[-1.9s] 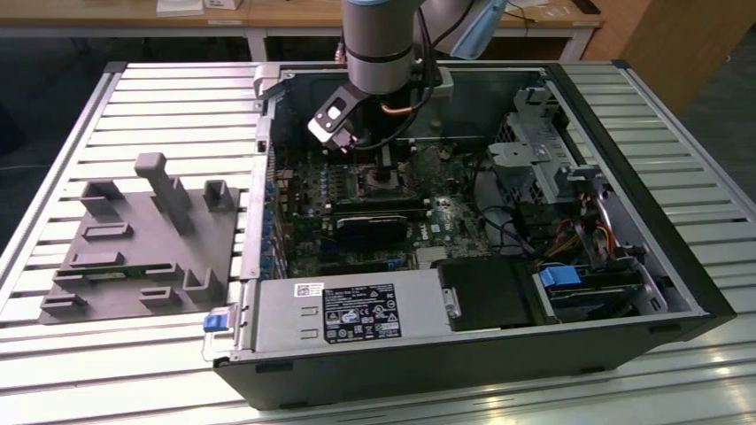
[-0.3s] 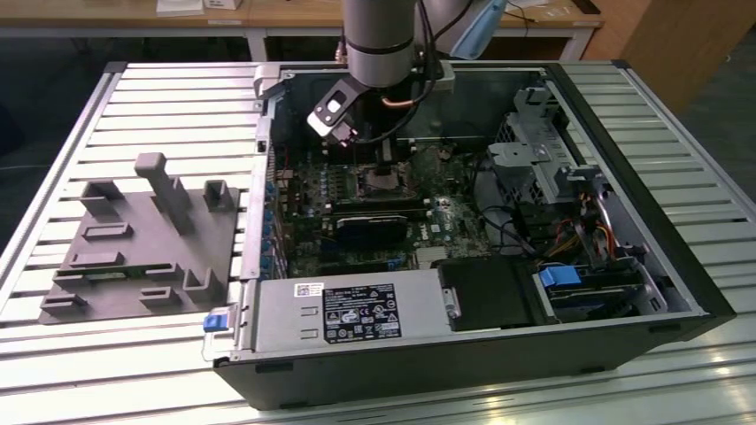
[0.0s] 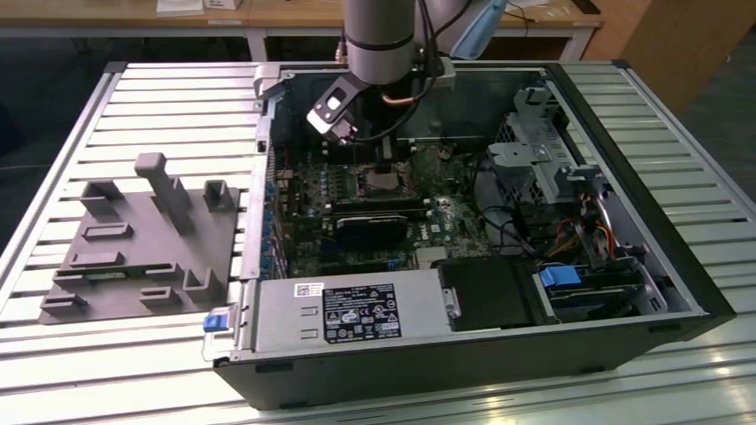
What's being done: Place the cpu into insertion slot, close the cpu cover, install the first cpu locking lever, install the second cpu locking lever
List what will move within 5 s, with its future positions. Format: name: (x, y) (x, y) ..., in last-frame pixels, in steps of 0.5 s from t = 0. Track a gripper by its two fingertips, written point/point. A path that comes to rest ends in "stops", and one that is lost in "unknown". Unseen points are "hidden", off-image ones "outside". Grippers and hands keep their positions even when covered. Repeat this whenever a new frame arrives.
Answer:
gripper: (385, 172)/(385, 172) (386, 169)/(386, 168) (386, 165)/(386, 165) (387, 161)/(387, 161) (387, 157)/(387, 157) (387, 154)/(387, 153) stops

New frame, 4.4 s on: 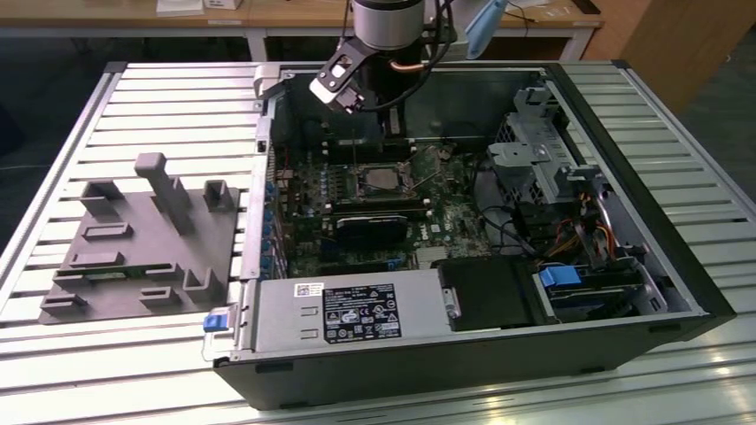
gripper: (392, 152)/(392, 152) (392, 152)/(392, 152) (392, 152)/(392, 152) (392, 152)/(392, 152) (396, 152)/(396, 152) (402, 152)/(402, 152) (409, 152)/(409, 151) (417, 151)/(416, 151) (425, 151)/(425, 151) (433, 151)/(433, 150) (441, 150)/(441, 150)

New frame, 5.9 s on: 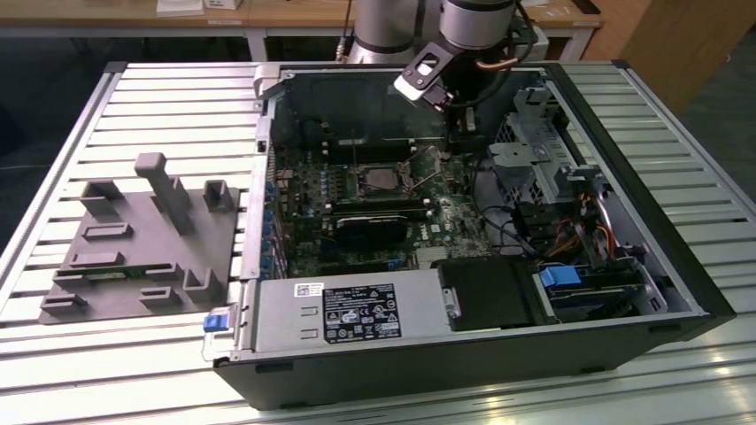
gripper: (453, 150)/(453, 150) (454, 152)/(454, 152) (453, 155)/(453, 155) (453, 157)/(453, 157) (453, 159)/(453, 159) (452, 161)/(452, 161) (452, 161)/(452, 161) (448, 162)/(448, 161) (445, 162)/(445, 162) (443, 162)/(443, 162) (436, 162)/(436, 162)

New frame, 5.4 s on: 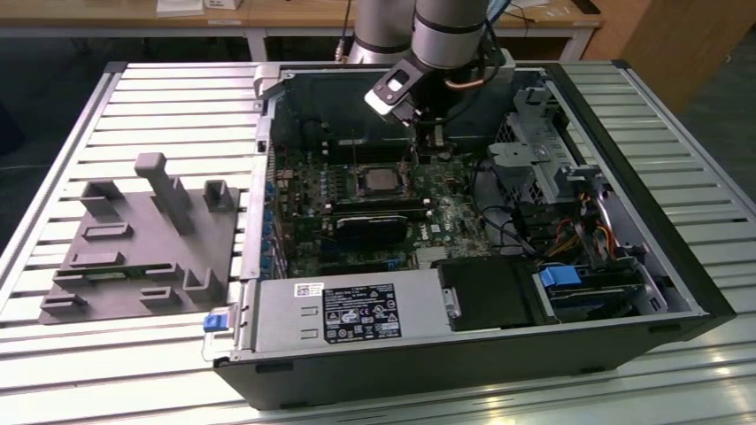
metal cpu socket cover: (409, 159) (389, 164) (384, 175) stops
gripper: (425, 163)/(425, 162) (415, 163)/(414, 163) (411, 163)/(411, 163) (407, 163)/(407, 163) (403, 164)/(403, 163) (399, 164)/(399, 164) (397, 167)/(397, 166) (395, 169)/(395, 169) (391, 171)/(390, 171) stops

